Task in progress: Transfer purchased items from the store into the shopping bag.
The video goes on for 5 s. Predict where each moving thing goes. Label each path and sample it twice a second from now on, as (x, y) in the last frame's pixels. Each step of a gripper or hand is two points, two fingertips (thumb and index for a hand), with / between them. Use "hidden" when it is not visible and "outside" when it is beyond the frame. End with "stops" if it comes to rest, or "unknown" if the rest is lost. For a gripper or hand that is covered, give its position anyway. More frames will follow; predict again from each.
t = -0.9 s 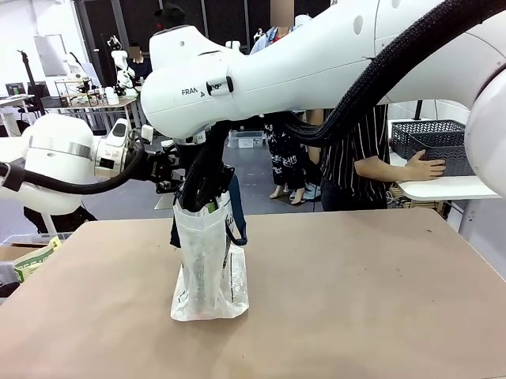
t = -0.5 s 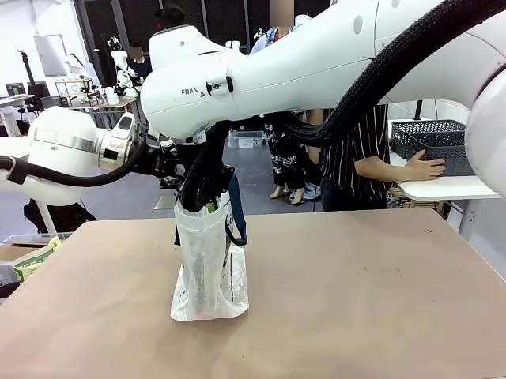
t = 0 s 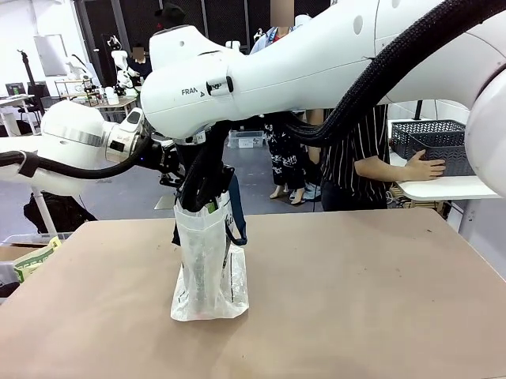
robot's left gripper: (214, 159)/(206, 182) (217, 154)/(206, 182) (221, 169)/(204, 192) (231, 180)/(210, 198) (226, 191)/(212, 201) (218, 197)/(216, 199) (213, 197)/(213, 198) (208, 195)/(207, 196) (206, 195)/(205, 195) (203, 193)/(203, 194) (202, 194)/(201, 194)
robot's right gripper: (213, 215)/(212, 215) (201, 221)/(201, 221) (201, 219)/(201, 220) (204, 220)/(203, 220) (204, 220)/(203, 220) (204, 220)/(203, 221) (203, 220)/(203, 221) (209, 211)/(194, 222) (225, 186)/(193, 206) (293, 160)/(255, 176) (387, 169)/(342, 170)

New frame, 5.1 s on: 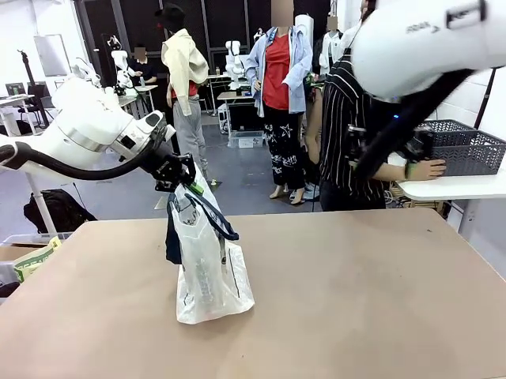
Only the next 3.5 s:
white shopping bag with blue handles: (208, 252) (209, 251) (198, 234) (143, 222) (92, 232) (57, 251) (43, 257) (43, 257)
hand on the right: (425, 151)/(445, 161) (423, 153)/(443, 162) (422, 154)/(440, 163) (421, 155)/(438, 163) (420, 155)/(438, 164) (419, 155)/(437, 164) (418, 156)/(435, 164) (414, 156)/(432, 164)
robot's left gripper: (202, 194)/(202, 195) (205, 195)/(204, 195) (203, 180)/(202, 180) (160, 163)/(160, 163) (69, 163)/(68, 164) (46, 182)/(35, 187) (60, 114)/(32, 128) (196, 138)/(161, 151)
robot's right gripper: (401, 176)/(355, 174) (460, 209)/(410, 196) (449, 203)/(399, 192) stops

